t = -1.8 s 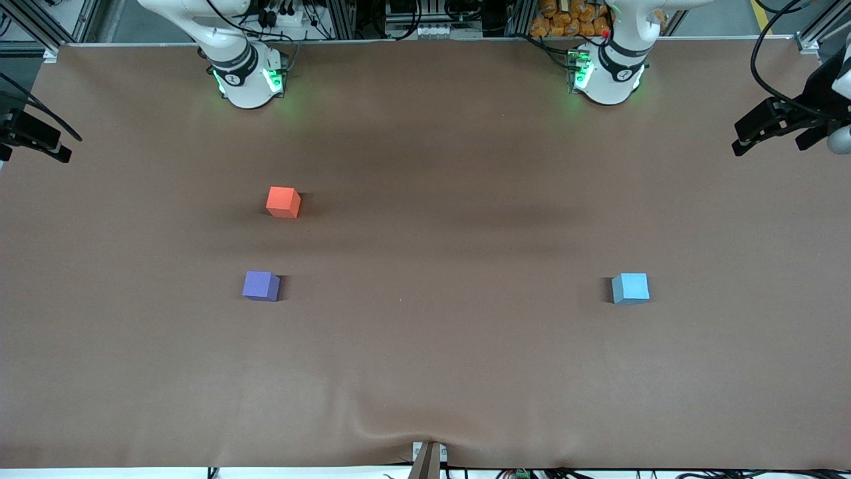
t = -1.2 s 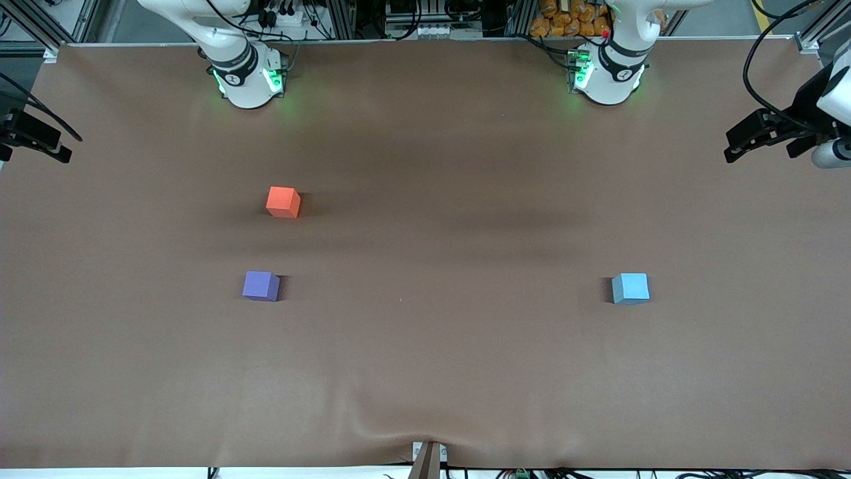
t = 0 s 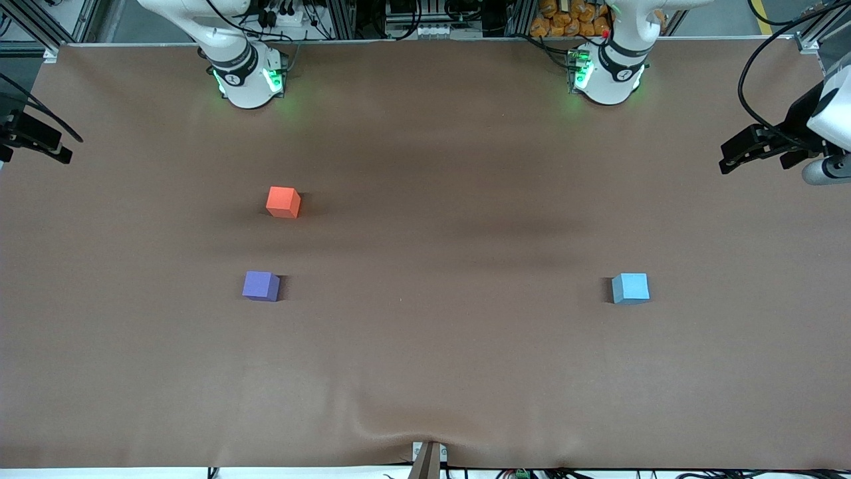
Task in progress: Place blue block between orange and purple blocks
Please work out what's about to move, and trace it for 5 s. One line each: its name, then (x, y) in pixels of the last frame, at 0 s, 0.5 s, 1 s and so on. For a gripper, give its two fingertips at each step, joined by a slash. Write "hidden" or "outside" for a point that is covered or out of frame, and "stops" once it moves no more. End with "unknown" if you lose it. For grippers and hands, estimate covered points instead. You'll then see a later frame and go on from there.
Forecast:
blue block: (630, 287) (630, 287) (630, 287) (630, 287) (630, 287) (630, 287) (630, 287) (630, 287) (630, 287) (630, 287) (595, 292)
robot's left gripper: (724, 169)/(780, 164) (722, 172)/(777, 167) (726, 181)/(782, 175) (725, 184)/(780, 178) (699, 215)/(750, 210) (668, 245)/(712, 241) (634, 261)/(672, 258) (626, 278)/(663, 276) (622, 289)/(659, 287) (618, 289)/(646, 288) (598, 293)/(620, 294)
robot's right gripper: (13, 157)/(69, 159) (13, 157)/(69, 159) (14, 158)/(69, 159) (14, 158)/(69, 159) (15, 158)/(70, 160) (15, 159)/(70, 160) (21, 171)/(76, 172) (25, 176)/(80, 176) (27, 182)/(82, 183) (40, 197)/(94, 196) (47, 200)/(101, 198)

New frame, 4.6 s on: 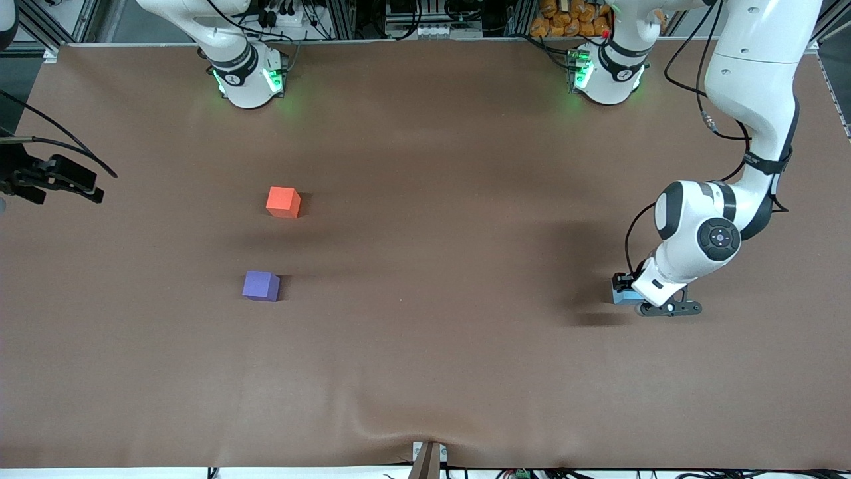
blue block: (630, 287) (582, 293) hidden hidden hidden hidden hidden hidden hidden (403, 247) (403, 247)
robot's left gripper: (619, 289)/(641, 289) (576, 293)/(598, 296) (484, 275)/(506, 281) (425, 256)/(446, 261) (406, 246)/(426, 252) (398, 246)/(417, 252) (394, 241)/(415, 248) (387, 239)/(424, 250) (563, 265)/(614, 260) (697, 243)/(750, 231) (735, 210)/(791, 201)
robot's right gripper: (46, 199)/(100, 198) (46, 202)/(100, 201) (53, 214)/(106, 212) (100, 229)/(151, 225) (155, 264)/(201, 258) (212, 279)/(253, 272) (264, 281)/(301, 281) (298, 274)/(334, 270) (319, 262)/(355, 265) (365, 248)/(398, 260) (379, 242)/(411, 253)

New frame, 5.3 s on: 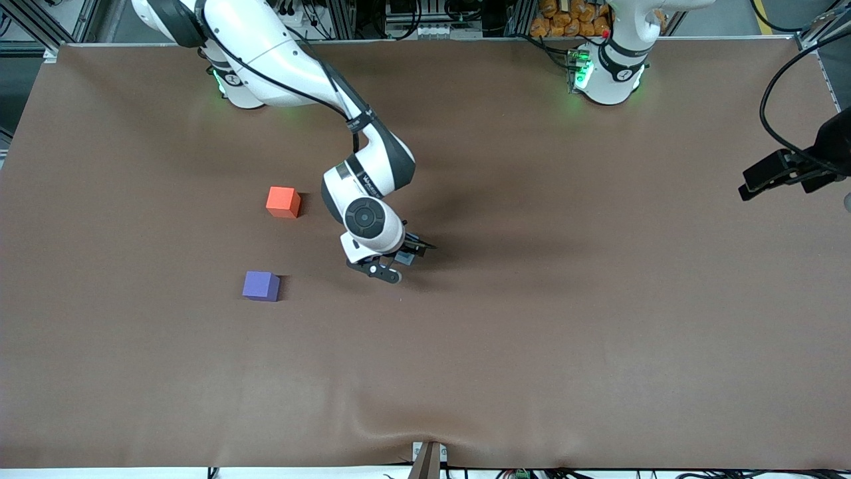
blue block: (403, 247) (401, 247) (360, 254) (316, 253) (287, 244) (268, 239) stops
robot's right gripper: (382, 238)/(413, 249) (388, 239)/(410, 247) (363, 250)/(383, 258) (276, 240)/(299, 247) (256, 232)/(278, 234) (257, 236)/(278, 238) (255, 238)/(276, 241) (260, 238)/(280, 241) (261, 238)/(281, 241) (257, 238)/(284, 241) (247, 240)/(280, 244)

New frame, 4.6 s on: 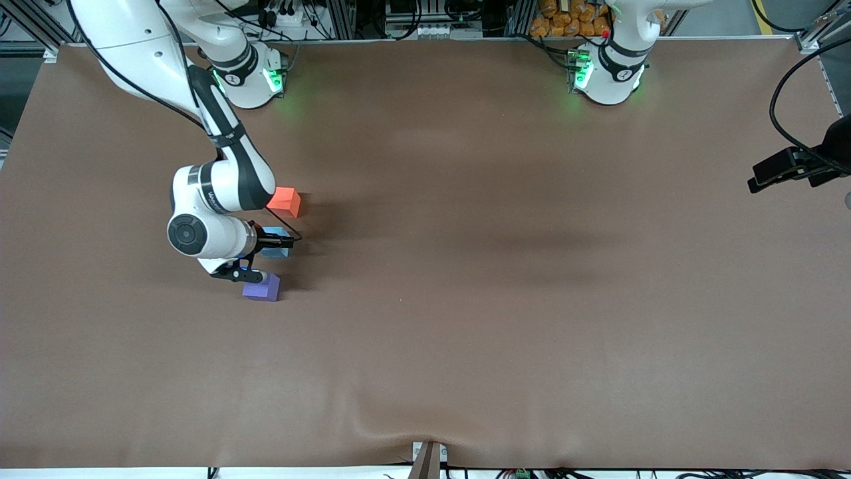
robot's left gripper: (753, 188)/(809, 181) (754, 188)/(809, 182) (756, 189)/(811, 182) (757, 189)/(812, 182) (757, 189)/(812, 183) (753, 189)/(808, 183) (745, 189)/(801, 184) (731, 187)/(787, 184) (727, 168)/(783, 166) stops
robot's right gripper: (254, 237)/(286, 241) (234, 241)/(269, 246) (150, 238)/(189, 239) (66, 178)/(113, 177) (33, 155)/(84, 155) (26, 154)/(78, 155) (28, 158)/(80, 159) (14, 156)/(69, 159) stops

